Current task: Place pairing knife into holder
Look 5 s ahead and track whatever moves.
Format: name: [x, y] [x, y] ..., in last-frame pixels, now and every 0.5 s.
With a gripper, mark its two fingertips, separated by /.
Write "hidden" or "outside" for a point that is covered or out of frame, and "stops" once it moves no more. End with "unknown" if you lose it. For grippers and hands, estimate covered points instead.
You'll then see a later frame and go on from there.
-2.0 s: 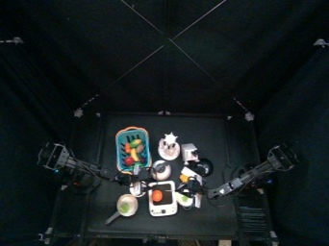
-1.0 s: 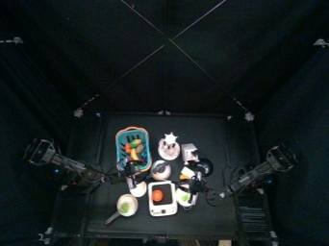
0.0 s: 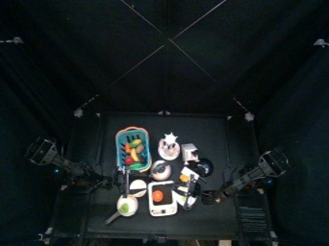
paring knife: [168, 185] [165, 187] [163, 189] [162, 191] [161, 193] stops
left gripper: [146, 190]/[150, 178] [149, 190]/[151, 182] [152, 190]/[153, 186] [153, 191]/[153, 189] [151, 193]/[151, 191] [151, 194]/[151, 192] [151, 194]/[151, 192] stops
right gripper: [171, 188]/[171, 186] [169, 191]/[170, 187] [167, 193]/[169, 188] [166, 195]/[168, 190] [167, 194]/[168, 192] stops

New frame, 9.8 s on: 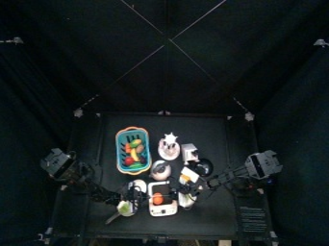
paring knife: [160, 196] [160, 196] [159, 196] [160, 195] [162, 193] [164, 191] [173, 179] [184, 166] [189, 168] [194, 168] [201, 167]
left gripper: [151, 198]/[151, 196] [151, 198]/[151, 196] [151, 198]/[151, 196] [151, 197]/[151, 195] [149, 191]/[150, 185] [147, 185]/[150, 177] [147, 183]/[151, 177] [148, 182]/[151, 176] stops
right gripper: [169, 196]/[169, 194] [169, 196]/[169, 194] [168, 196]/[168, 194] [169, 196]/[169, 194] [170, 195]/[170, 192] [171, 193]/[171, 191] [178, 182]/[179, 180] [187, 169]/[188, 167] [192, 171]/[193, 169] [197, 172]/[198, 170] [202, 171]/[204, 168]

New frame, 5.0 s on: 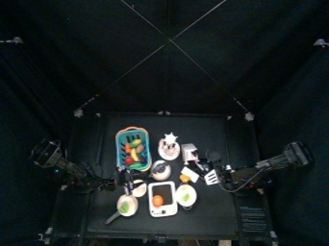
paring knife: [201, 167] [203, 162] [200, 162] [199, 162] [199, 161] [199, 161] [198, 159] [196, 158] [195, 157] [195, 156] [197, 158]
right gripper: [202, 171]/[204, 168] [204, 166]/[206, 164] [201, 166]/[203, 164] [199, 165]/[201, 164] [199, 164]/[202, 163] [199, 164]/[201, 162] [198, 163]/[200, 161] [197, 161]/[198, 159] [196, 160]/[197, 158] [195, 159]/[197, 157] [198, 161]/[200, 159]

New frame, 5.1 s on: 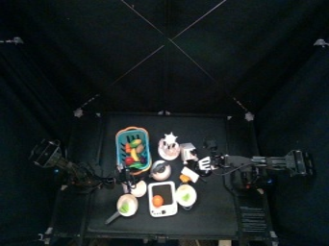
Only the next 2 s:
paring knife: [198, 159] [195, 159] [193, 158] [191, 155] [190, 153]
right gripper: [199, 162]/[200, 160] [196, 162]/[198, 160] [194, 161]/[196, 159] [193, 159]/[194, 157] [192, 157]/[193, 155]

